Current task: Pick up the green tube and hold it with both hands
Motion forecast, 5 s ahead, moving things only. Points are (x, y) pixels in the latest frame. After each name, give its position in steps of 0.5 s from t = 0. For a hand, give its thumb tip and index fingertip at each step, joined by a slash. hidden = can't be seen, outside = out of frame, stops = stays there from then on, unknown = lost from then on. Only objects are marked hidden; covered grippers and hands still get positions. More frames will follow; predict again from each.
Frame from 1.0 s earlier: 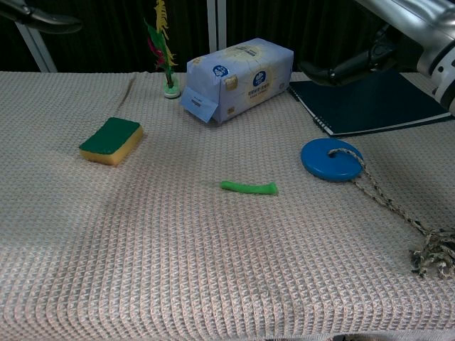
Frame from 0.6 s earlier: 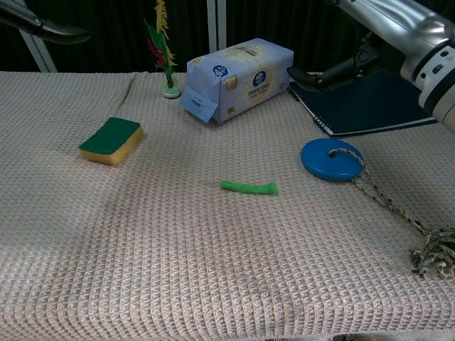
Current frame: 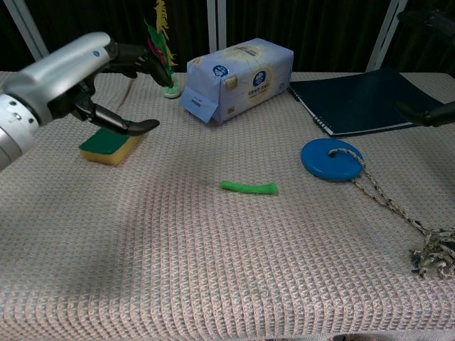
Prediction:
green tube: (249, 188) (249, 188) (249, 188) (249, 188) (249, 188) (249, 188) (250, 188) (245, 171) (225, 120) (198, 45) (195, 34)
left robot hand: (157, 123)/(170, 85) (219, 190)/(232, 161) (230, 194)/(240, 168) (231, 195)/(238, 174) (232, 194)/(236, 179) (232, 192)/(234, 182) (233, 190)/(234, 181) (230, 170)/(230, 162) (213, 117)/(211, 108) (187, 40)/(181, 29) (184, 28)/(177, 17)
right robot hand: (397, 106)/(400, 16) (446, 91)/(454, 11) (441, 99)/(451, 13) (441, 102)/(449, 16) (439, 109)/(443, 23) (435, 113)/(437, 31) (434, 114)/(436, 31) (423, 120)/(424, 40) (378, 126)/(382, 52) (290, 125)/(303, 60) (231, 111)/(230, 74)

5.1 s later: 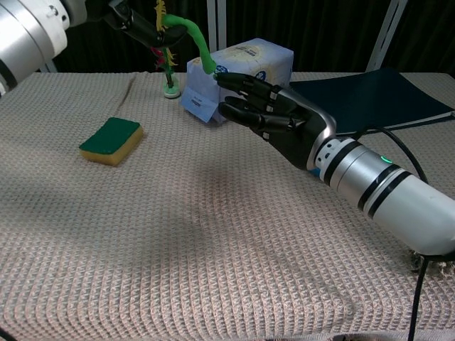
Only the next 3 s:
green tube: (196, 36) (196, 37) (198, 41) (201, 48) (201, 52) (201, 55) (207, 61)
left robot hand: (185, 29)/(178, 18) (187, 31)/(179, 21) (189, 34)/(182, 23) (192, 40)/(185, 29) (191, 43)/(184, 32) (189, 45)/(183, 35) (188, 53)/(184, 43)
right robot hand: (220, 107)/(216, 77) (213, 93)/(207, 75) (216, 90)/(211, 77) (218, 84)/(217, 74) (219, 87)/(219, 79) (222, 87)/(224, 79) (236, 81)/(242, 73)

